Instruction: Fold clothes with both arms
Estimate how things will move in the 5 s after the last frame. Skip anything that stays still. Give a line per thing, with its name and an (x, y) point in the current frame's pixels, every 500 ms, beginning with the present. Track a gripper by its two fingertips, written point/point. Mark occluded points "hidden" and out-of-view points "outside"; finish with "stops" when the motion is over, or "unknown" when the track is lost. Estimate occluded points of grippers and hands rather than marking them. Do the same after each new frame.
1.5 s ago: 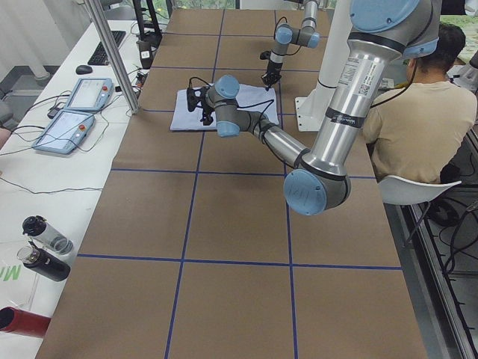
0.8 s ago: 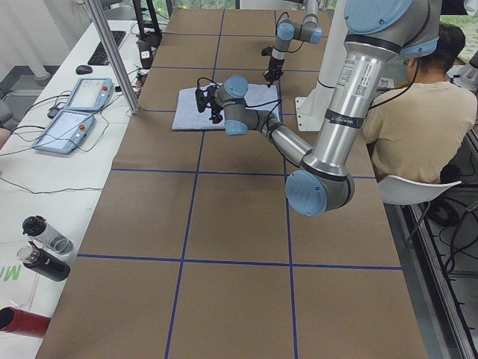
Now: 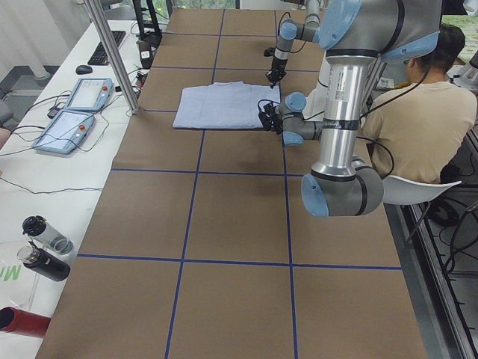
light blue cloth: (226, 106) (226, 106) (226, 106) (226, 106) (225, 106) (223, 106) (220, 105) (217, 105) (212, 104) (207, 104) (204, 104)
robot's left gripper: (273, 130)/(265, 114) (281, 127)/(274, 113) (281, 126)/(274, 114) (281, 126)/(275, 115) (280, 126)/(275, 117) (277, 118)/(277, 117) (274, 100)/(273, 100) (249, 91)/(248, 91) (226, 90)/(226, 89) (211, 91)/(211, 90) (199, 93)/(199, 93)
robot's right gripper: (272, 88)/(273, 88) (271, 87)/(272, 87) (271, 87)/(271, 87) (271, 87)/(271, 87) (270, 87)/(271, 87) (270, 86)/(270, 86) (261, 78)/(262, 78) (244, 68)/(244, 68) (225, 64)/(225, 64) (210, 62)/(211, 62) (197, 64)/(198, 64)

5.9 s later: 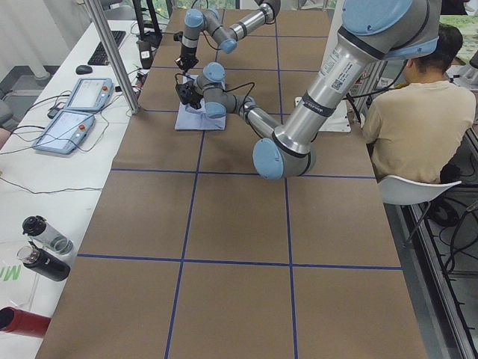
robot's left gripper: (187, 103)/(187, 103) (179, 110)/(178, 106) (174, 112)/(169, 95) (187, 117)/(186, 100) (197, 139)/(204, 123) (196, 182)/(211, 166) (198, 234)/(215, 215) (207, 232)/(219, 209) (205, 235)/(216, 212) (210, 231)/(220, 207) (211, 233)/(222, 210)
robot's right gripper: (185, 75)/(186, 75) (174, 78)/(180, 77) (165, 69)/(178, 69) (172, 55)/(184, 52) (187, 32)/(193, 26) (206, 10)/(208, 3) (228, 5)/outside (237, 4)/outside (239, 5)/outside (237, 10)/(237, 4) (238, 10)/(238, 5)

